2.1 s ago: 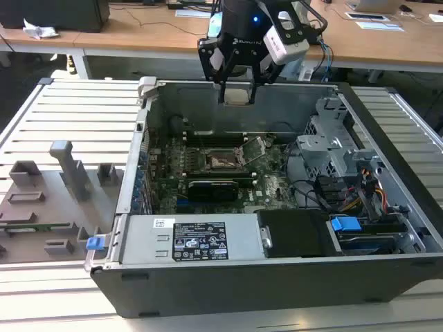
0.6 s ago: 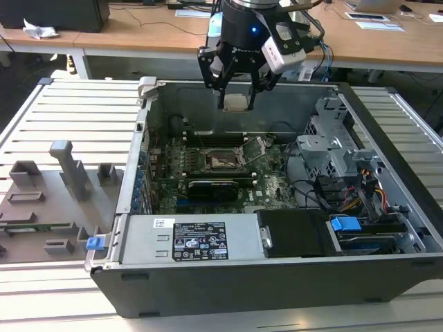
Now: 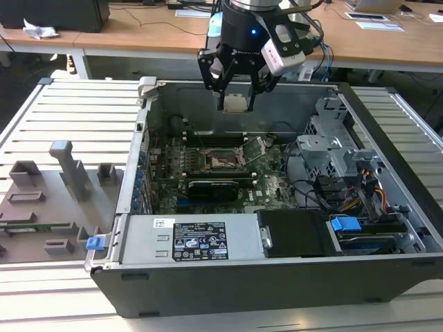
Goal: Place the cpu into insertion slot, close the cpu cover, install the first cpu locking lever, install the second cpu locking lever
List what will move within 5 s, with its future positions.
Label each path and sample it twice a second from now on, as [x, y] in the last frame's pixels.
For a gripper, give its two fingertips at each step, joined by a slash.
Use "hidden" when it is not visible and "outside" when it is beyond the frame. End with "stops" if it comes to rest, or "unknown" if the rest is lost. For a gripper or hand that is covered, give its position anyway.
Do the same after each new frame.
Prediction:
square silver CPU chip: [235, 104] [235, 106] [235, 107] [235, 109] [235, 110] [234, 112] [234, 114] [234, 116] [233, 117] [233, 119] [233, 121]
gripper: [247, 109]/[223, 108] [247, 110]/[223, 109] [247, 111]/[222, 111] [247, 112]/[222, 112] [246, 114]/[222, 114] [246, 117]/[222, 116] [246, 118]/[222, 118] [246, 120]/[222, 119] [245, 121]/[222, 121] stops

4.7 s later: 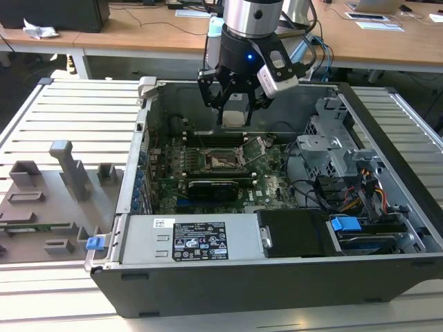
square silver CPU chip: [233, 120] [233, 121] [233, 123] [233, 125] [233, 126] [233, 128] [232, 129] [232, 131] [232, 132] [231, 135] [231, 137]
gripper: [245, 124]/[221, 123] [245, 125]/[221, 124] [244, 127]/[221, 127] [244, 129]/[221, 128] [244, 131]/[221, 130] [244, 132]/[221, 132] [243, 133]/[221, 133] [243, 135]/[221, 134] [243, 136]/[220, 136] [243, 138]/[220, 138] [242, 141]/[220, 141]

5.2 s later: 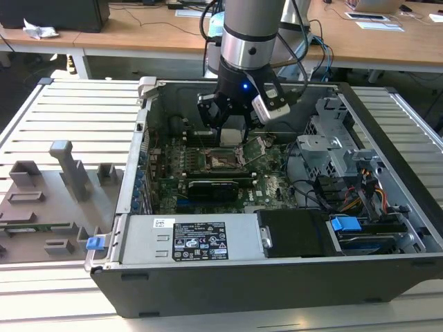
gripper: [242, 142]/[220, 142] [242, 144]/[220, 144] [241, 145]/[220, 145] [241, 145]/[220, 145] [242, 146]/[220, 144] [243, 146]/[221, 143] [244, 147]/[222, 143] [244, 148]/[223, 143] stops

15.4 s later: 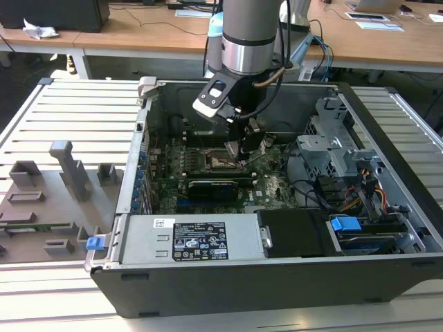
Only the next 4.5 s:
square silver CPU chip: [237, 149] [238, 149] [238, 149] [238, 149] [238, 149] [238, 149] [238, 149] [238, 147] [237, 143] [236, 139]
gripper: [243, 158]/[234, 144] [242, 159]/[235, 144] [242, 159]/[235, 144] [241, 159]/[236, 144] [241, 159]/[236, 144] [240, 159]/[237, 144] [240, 160]/[237, 144] [239, 157]/[237, 142] [239, 153]/[236, 138] [238, 148]/[235, 134]

